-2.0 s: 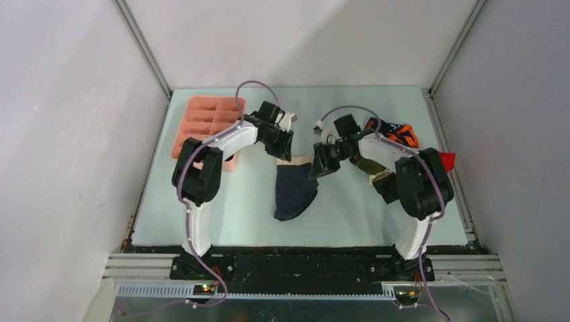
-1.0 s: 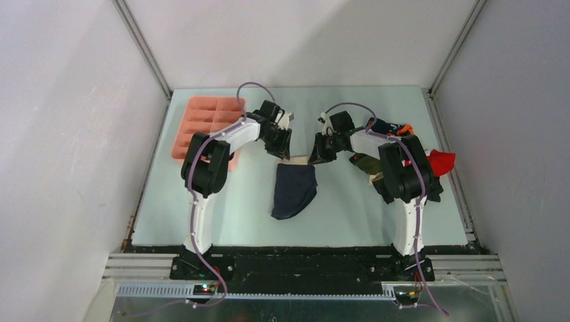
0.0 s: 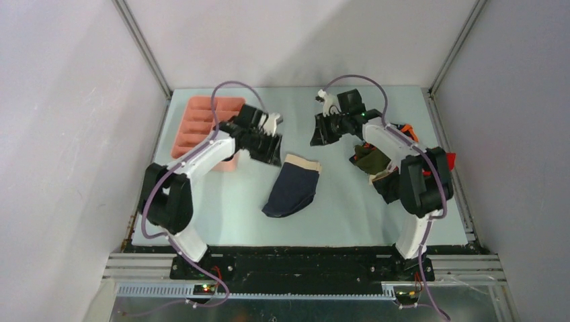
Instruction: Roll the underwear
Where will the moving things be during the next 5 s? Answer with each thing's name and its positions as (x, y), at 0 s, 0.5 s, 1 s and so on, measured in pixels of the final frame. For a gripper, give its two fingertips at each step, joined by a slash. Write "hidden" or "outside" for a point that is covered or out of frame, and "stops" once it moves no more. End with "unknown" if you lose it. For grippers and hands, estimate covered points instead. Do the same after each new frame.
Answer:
robot's left gripper: (272, 163)/(281, 166) (271, 199)/(278, 201) (268, 179)/(275, 183) (268, 150)/(279, 156) (272, 167)/(272, 167) (264, 177)/(264, 177) (257, 140)/(268, 146) (261, 159)/(270, 164) (262, 163)/(269, 168) (263, 169)/(267, 171) (265, 171)/(265, 171)
robot's right gripper: (311, 145)/(313, 144) (313, 166)/(314, 166) (322, 183)/(324, 183) (325, 175)/(333, 171) (318, 179)/(318, 179) (315, 194)/(315, 194) (324, 133)/(328, 127) (326, 162)/(328, 154) (326, 167)/(327, 160) (325, 169)/(326, 164) (326, 172)/(326, 166)

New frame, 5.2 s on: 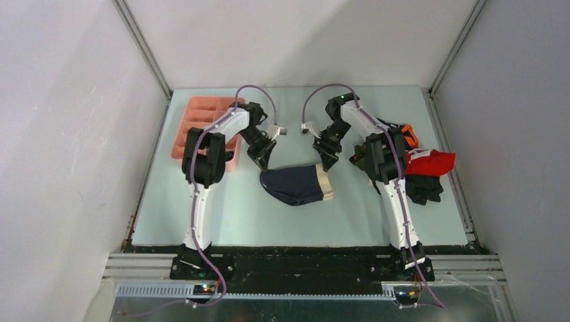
navy underwear with beige waistband: (297, 183) (297, 182) (297, 182) (297, 182) (297, 182) (298, 181) (299, 185) (301, 189) (301, 193) stops
robot's left gripper: (266, 171)/(266, 171) (267, 169)/(267, 169) (267, 168)/(267, 168) (267, 168)/(267, 168) (267, 168)/(267, 168) (268, 166)/(268, 166) (269, 166)/(269, 166) (272, 187)/(272, 187) (272, 191)/(272, 191) (272, 197)/(272, 197) (274, 167)/(274, 167)
robot's right gripper: (325, 171)/(325, 164) (322, 167)/(322, 159) (325, 166)/(325, 159) (316, 164)/(317, 159) (320, 170)/(321, 166) (322, 169)/(322, 169) (323, 173)/(323, 173) (325, 176)/(325, 176) (328, 189)/(328, 189) (329, 195)/(329, 195) (328, 166)/(328, 166)

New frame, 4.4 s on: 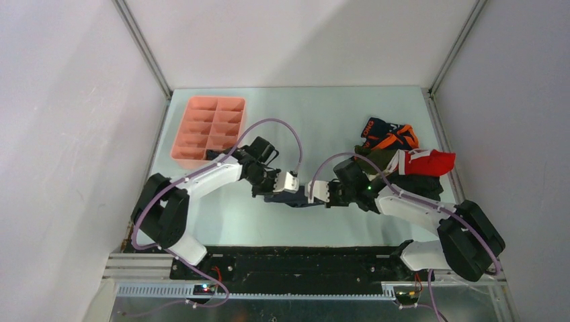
navy underwear with beige waistband: (300, 196) (300, 194) (300, 193) (301, 192) (301, 190) (301, 189) (301, 188) (301, 186) stops
robot's left gripper: (272, 196)/(272, 196) (274, 173)/(274, 173) (275, 164)/(275, 164) (273, 171)/(273, 171) (273, 177)/(273, 181) (280, 168)/(283, 174) (281, 176)/(283, 179) (276, 175)/(279, 177) (277, 160)/(282, 163) (279, 166)/(284, 170) (279, 139)/(286, 146)
robot's right gripper: (328, 196)/(328, 196) (329, 171)/(329, 171) (327, 163)/(327, 163) (328, 172)/(328, 172) (331, 193)/(331, 187) (336, 171)/(340, 165) (328, 181)/(329, 180) (329, 182)/(332, 182) (329, 178)/(342, 178) (322, 178)/(331, 179) (328, 167)/(340, 163)

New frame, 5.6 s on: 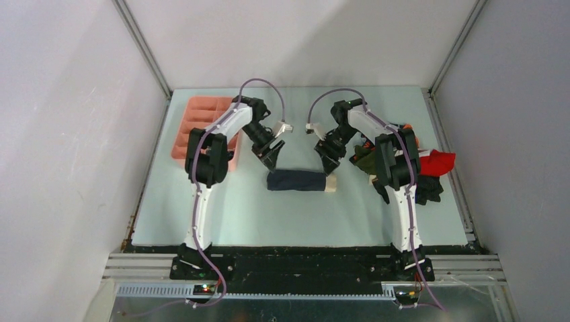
robot's left gripper: (268, 165)/(274, 172) (270, 167)/(276, 170) (273, 174)/(276, 176) (274, 178)/(274, 178) (271, 164)/(271, 164) (270, 175)/(270, 176) (259, 197)/(260, 208) (262, 174)/(272, 183) (261, 176)/(272, 184) (263, 182)/(276, 191) (273, 180)/(279, 186)
robot's right gripper: (326, 175)/(329, 167) (331, 180)/(333, 174) (331, 183)/(333, 178) (331, 182)/(331, 182) (330, 161)/(330, 161) (326, 168)/(326, 168) (339, 205)/(346, 178) (330, 198)/(336, 178) (323, 194)/(327, 177) (327, 190)/(329, 182) (329, 188)/(329, 185)

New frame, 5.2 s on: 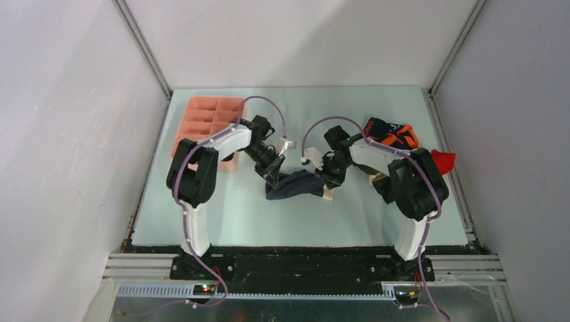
navy underwear with beige waistband: (298, 184) (301, 181) (305, 181) (309, 186) (312, 190) (316, 195) (319, 199) (322, 204) (322, 204) (321, 199) (318, 191)
robot's left gripper: (277, 187)/(277, 187) (272, 145)/(274, 146) (264, 140)/(277, 149) (291, 151)/(292, 171) (301, 160)/(293, 173) (293, 178)/(286, 191) (310, 169)/(307, 183) (318, 178)/(318, 191) (315, 186)/(314, 199) (312, 189)/(312, 189) (295, 153)/(295, 153)
robot's right gripper: (329, 188)/(329, 185) (330, 188)/(330, 186) (333, 186)/(333, 183) (336, 186)/(336, 184) (336, 185)/(336, 183) (336, 193)/(336, 191) (346, 206)/(346, 204) (352, 210)/(351, 208) (352, 210)/(351, 208) (352, 208)/(352, 206) (342, 164)/(342, 162)

